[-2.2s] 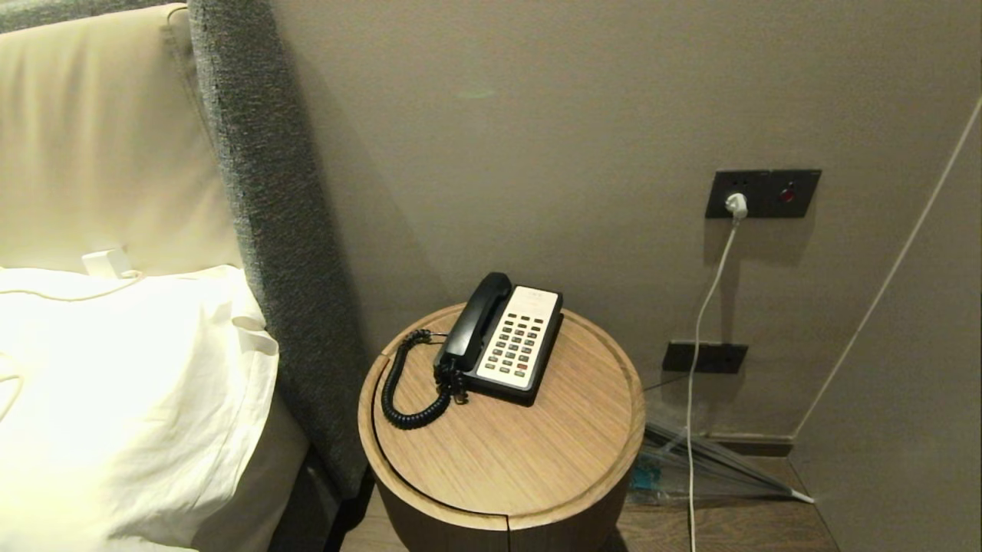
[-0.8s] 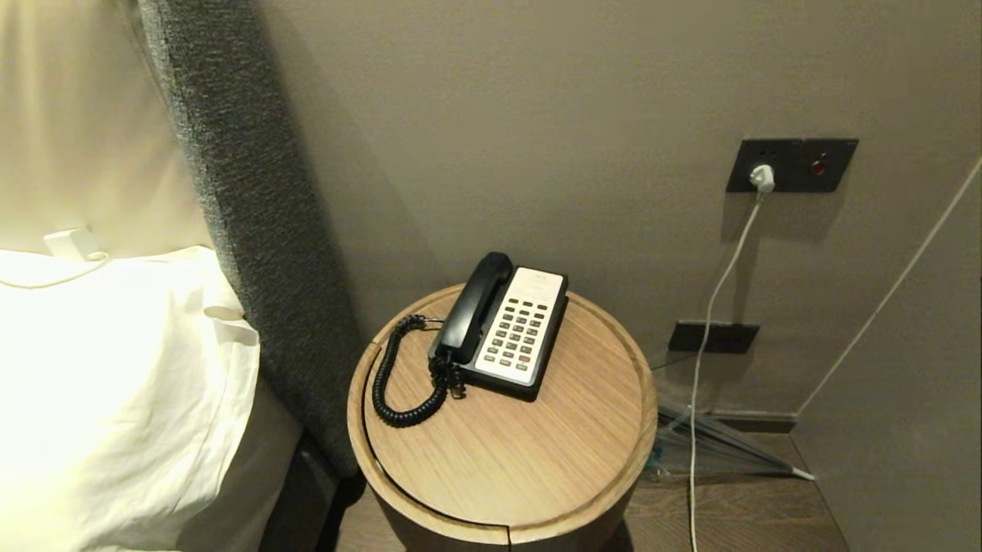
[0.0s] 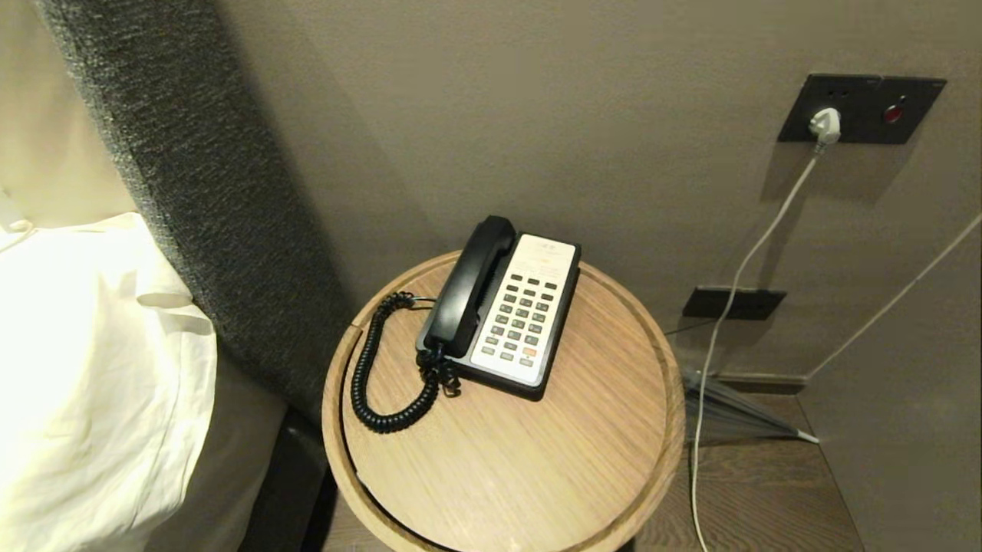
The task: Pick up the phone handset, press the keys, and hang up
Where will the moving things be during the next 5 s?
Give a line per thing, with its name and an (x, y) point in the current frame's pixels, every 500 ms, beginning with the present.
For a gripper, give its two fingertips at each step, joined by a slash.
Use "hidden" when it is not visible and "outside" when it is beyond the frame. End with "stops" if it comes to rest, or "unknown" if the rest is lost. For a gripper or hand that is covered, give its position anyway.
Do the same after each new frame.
black phone handset: (468, 285) (466, 275) (463, 265) stops
robot's left gripper: outside outside outside outside outside (51, 212)/(55, 213) (320, 240)/(325, 242) (365, 247)/(425, 268) (380, 241)/(457, 285) (407, 227)/(496, 272) (418, 239)/(493, 277)

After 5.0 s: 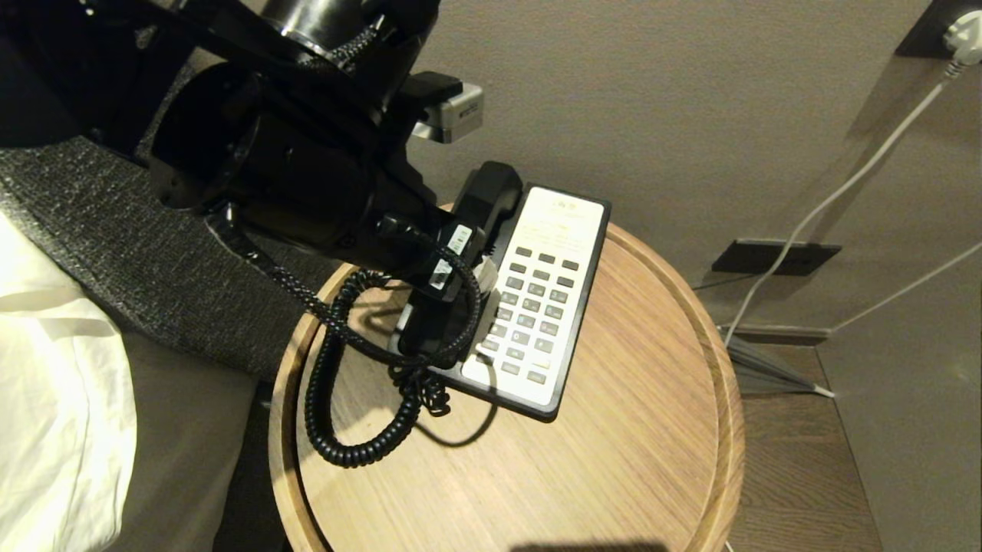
black phone handset: (462, 264) (454, 259) (443, 251) (346, 167) hidden hidden hidden hidden hidden hidden hidden
robot's left gripper: (418, 239)/(493, 277) (440, 254)/(475, 271) (423, 237)/(460, 253) (364, 161)/(409, 167) outside outside stops

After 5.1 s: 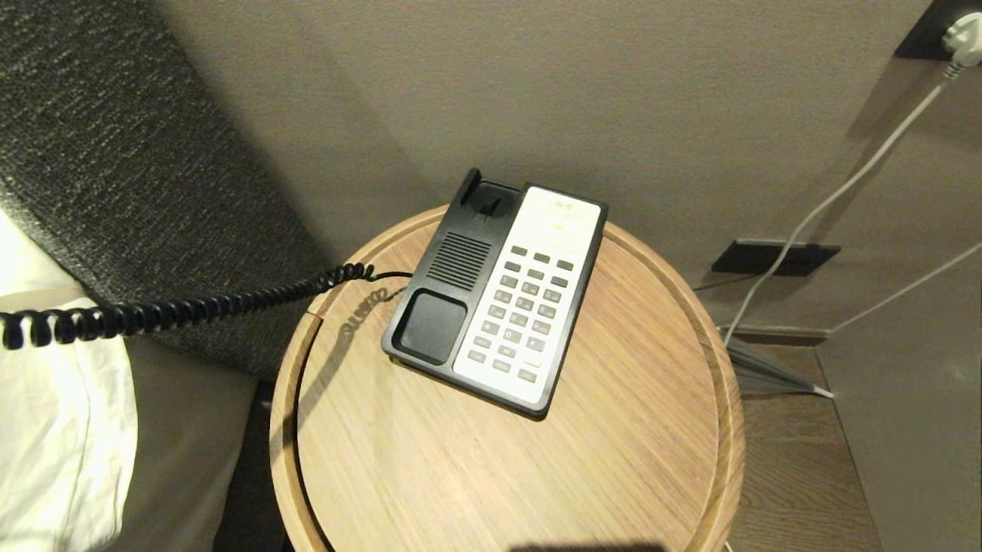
robot's right gripper: outside outside outside outside outside outside (947, 299)/(948, 299) (685, 245)/(686, 246) (596, 267)/(598, 267) (577, 287)/(579, 287) (555, 287)/(556, 288)

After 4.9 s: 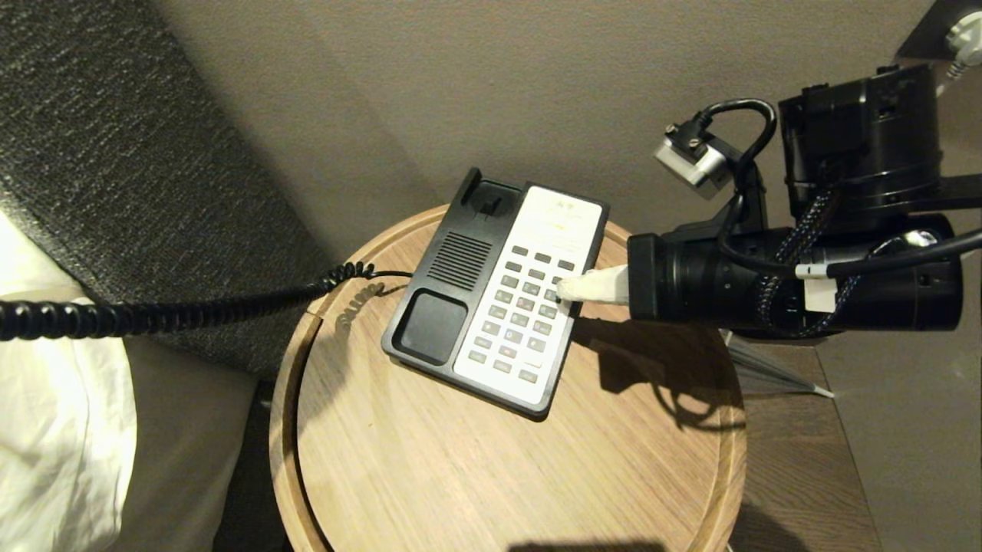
robot's right gripper: (561, 290)/(563, 290) (545, 286)/(546, 286) (545, 293)/(546, 294) (549, 278)/(550, 279) (548, 284)/(550, 284) (547, 287)/(549, 287) (551, 295)/(552, 296) (551, 300)/(552, 301) (554, 319)/(555, 319) (562, 318)/(563, 318) (558, 348)/(560, 347)

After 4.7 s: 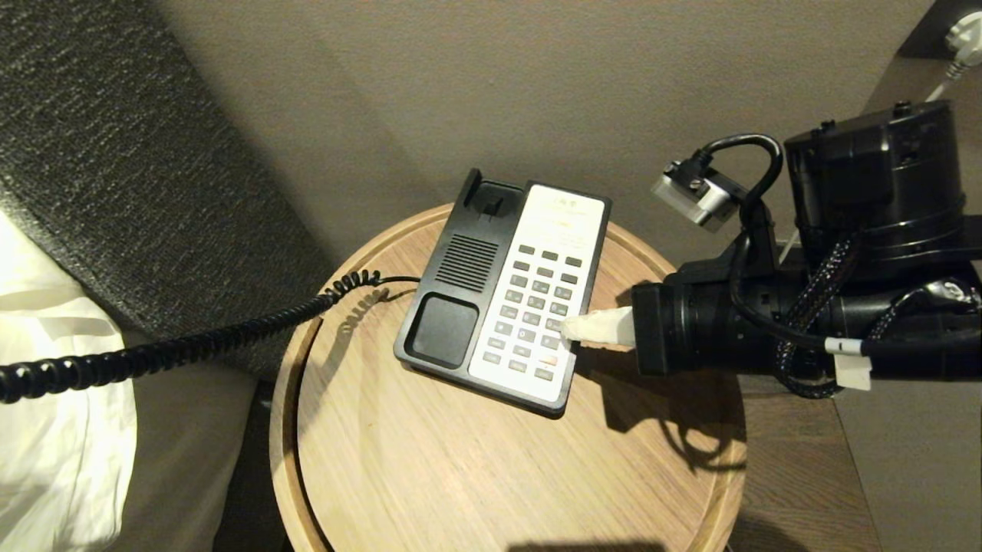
robot's left gripper: outside outside outside outside outside outside outside outside (344, 186)/(380, 182) (409, 217)/(450, 220) (416, 239)/(456, 244)
robot's right gripper: (565, 329)/(567, 329) (553, 362)/(555, 362) (545, 374)/(547, 373) (544, 368)/(545, 367) (542, 368)/(543, 367) (537, 359)/(539, 358) (543, 330)/(544, 330) (613, 258)/(614, 259) (730, 168)/(731, 169) (787, 157)/(788, 158) (813, 151)/(814, 152)

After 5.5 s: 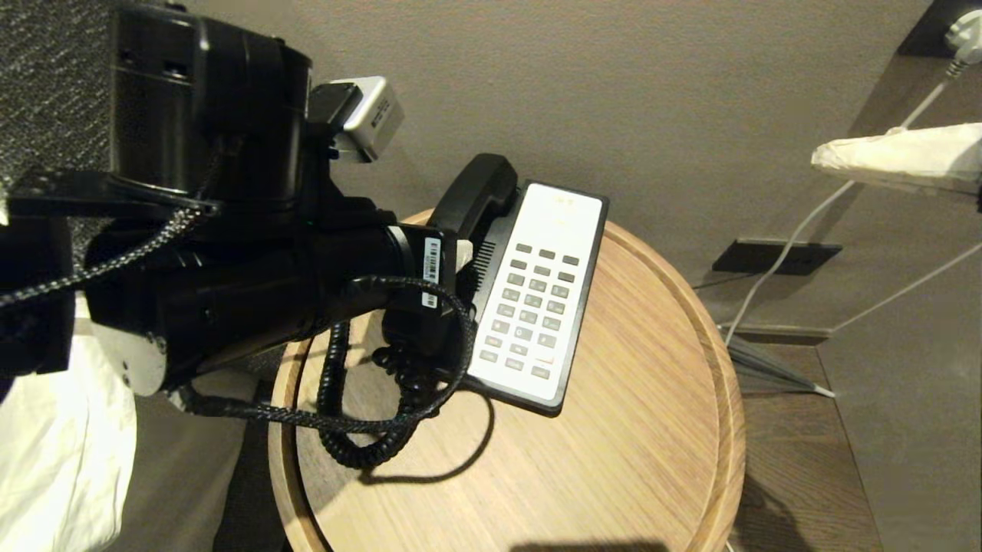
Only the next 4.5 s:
robot's left gripper: (418, 238)/(457, 244) (424, 235)/(463, 241) (429, 244)/(467, 250) (431, 249)/(468, 256) (433, 247)/(470, 251) (432, 255)/(469, 258) (425, 258)/(461, 261) (416, 252)/(471, 257) (408, 228)/(488, 233) (402, 208)/(495, 209)
robot's right gripper: (818, 158)/(819, 159) (826, 166)/(827, 167) (832, 164)/(832, 165) (834, 170)/(835, 172) (838, 185)/(839, 186) (837, 193)/(837, 194) (844, 195)/(845, 196) (846, 205)/(847, 206) (843, 226)/(844, 226) (832, 243)/(833, 244)

